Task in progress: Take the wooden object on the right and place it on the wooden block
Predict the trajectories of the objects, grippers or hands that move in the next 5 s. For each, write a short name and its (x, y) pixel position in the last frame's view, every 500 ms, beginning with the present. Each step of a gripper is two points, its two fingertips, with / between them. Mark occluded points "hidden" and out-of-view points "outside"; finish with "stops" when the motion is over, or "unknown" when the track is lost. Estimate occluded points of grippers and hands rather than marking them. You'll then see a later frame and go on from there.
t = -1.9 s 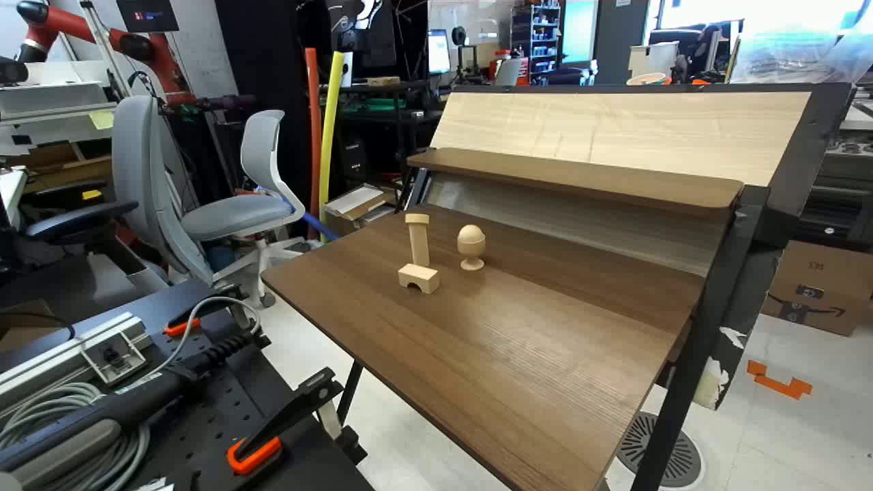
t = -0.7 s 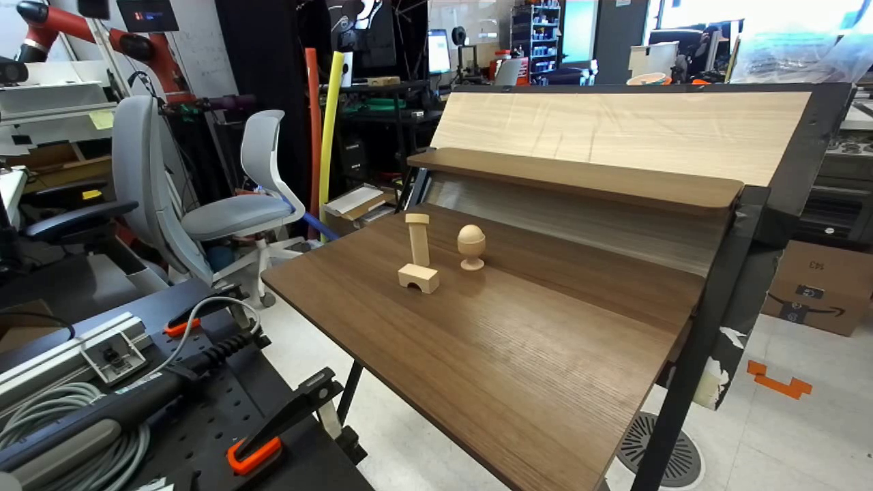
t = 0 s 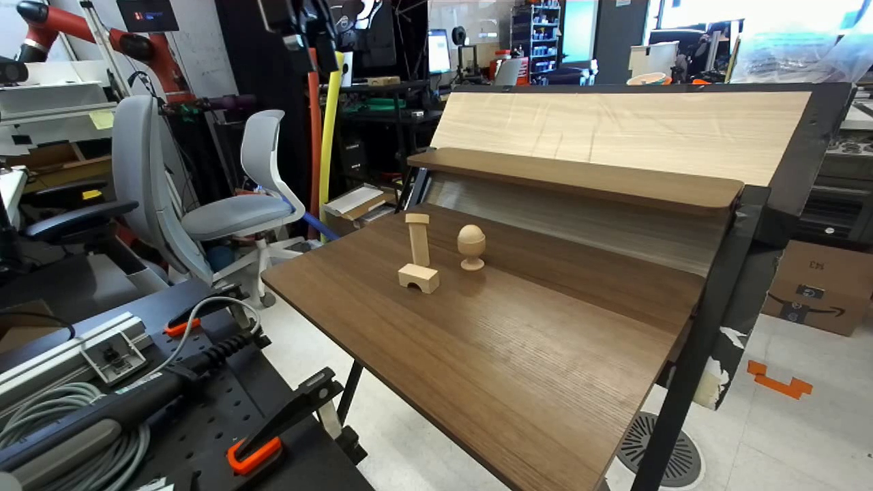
gripper: (310, 70)/(333, 70) (408, 110)/(431, 93) (409, 114)/(431, 96) (418, 131)/(441, 114) (438, 178)/(462, 160) (461, 211)/(487, 193) (468, 230)/(496, 216) (468, 241)/(496, 227) (462, 249)/(490, 236) (469, 258)/(486, 250) (474, 250)/(489, 242)

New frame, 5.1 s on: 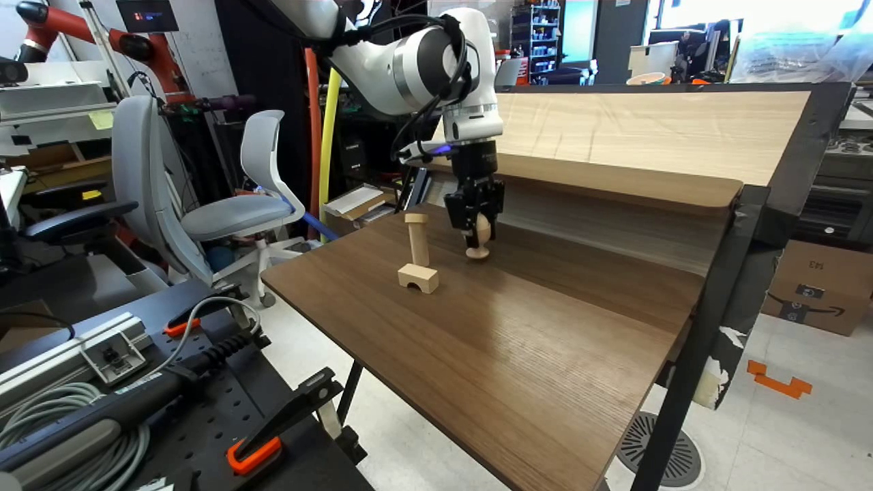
wooden egg in egg cup: (477, 235) (480, 223) (472, 220) (445, 233) (419, 245) (412, 240) (415, 240) (415, 243) (416, 246) stops
gripper: (474, 248)/(489, 240) (478, 238)/(493, 230) (470, 234)/(486, 226) (444, 248)/(461, 239) (417, 260)/(433, 251) (410, 254)/(425, 245) (412, 255)/(428, 245) (413, 257)/(429, 247) stops

